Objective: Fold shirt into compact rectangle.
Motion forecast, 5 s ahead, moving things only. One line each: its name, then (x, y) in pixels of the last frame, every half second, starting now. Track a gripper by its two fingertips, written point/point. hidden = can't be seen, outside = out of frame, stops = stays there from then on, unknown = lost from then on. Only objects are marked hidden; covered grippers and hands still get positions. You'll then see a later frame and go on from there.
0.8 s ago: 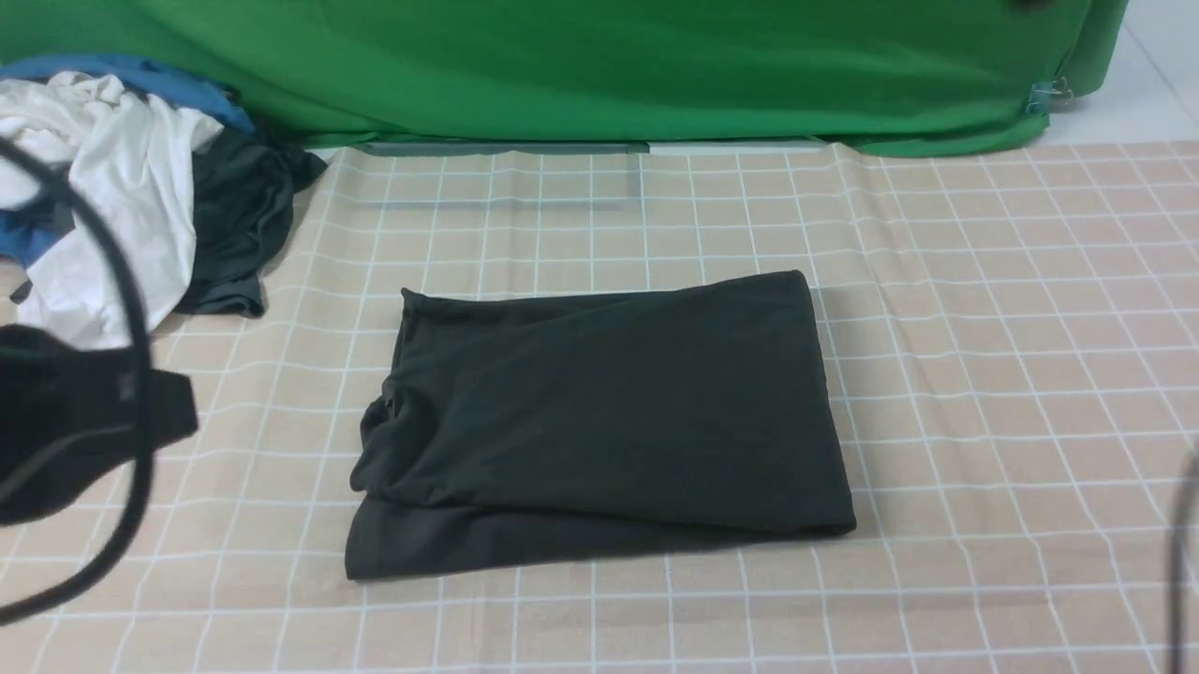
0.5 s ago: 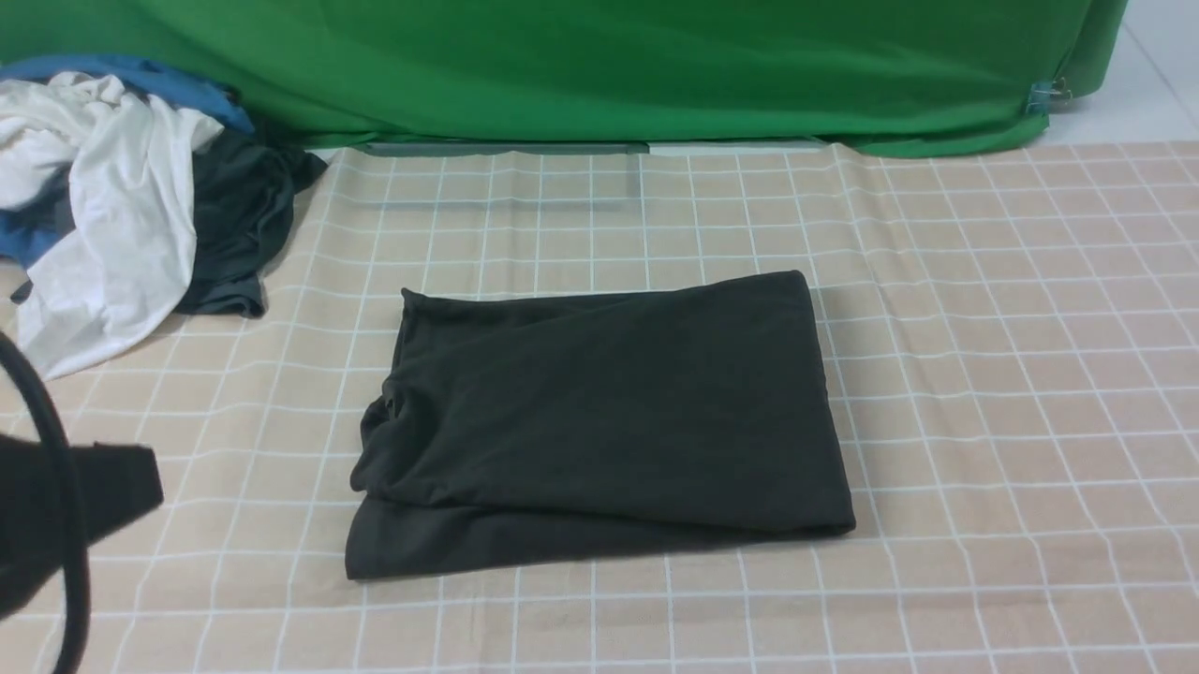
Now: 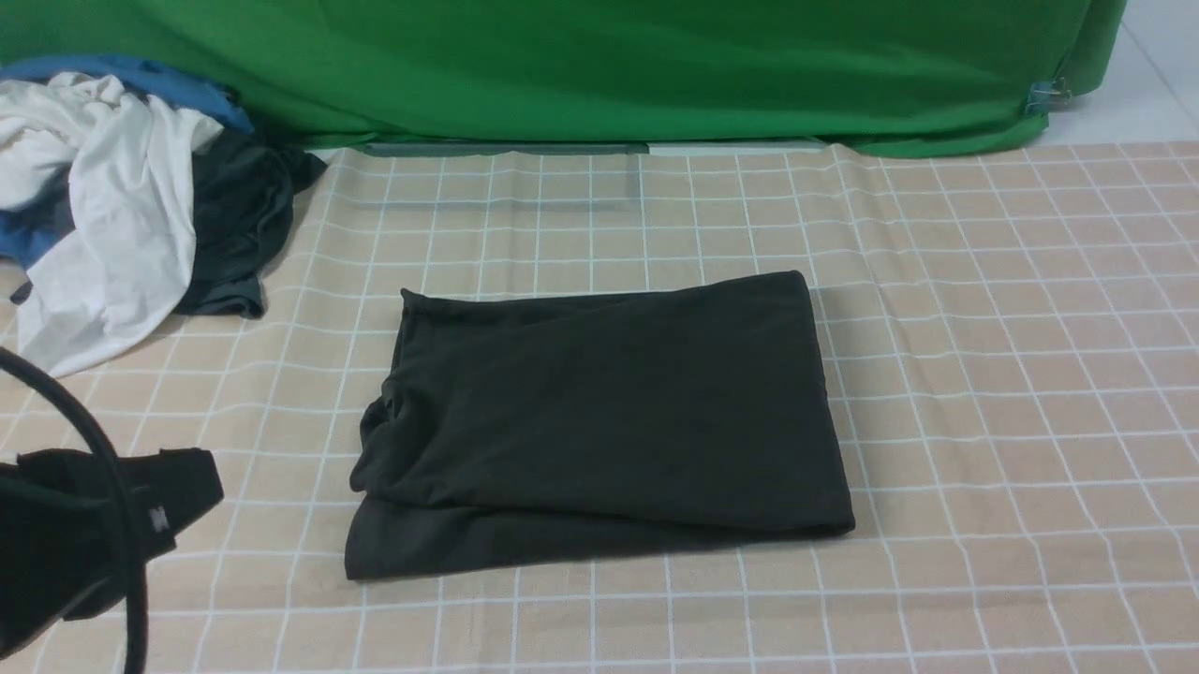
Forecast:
robot's left gripper: (189, 479)/(191, 478) (197, 474)/(199, 474) (186, 467)/(188, 467) (28, 392)/(30, 392) (101, 578)/(103, 578) stops

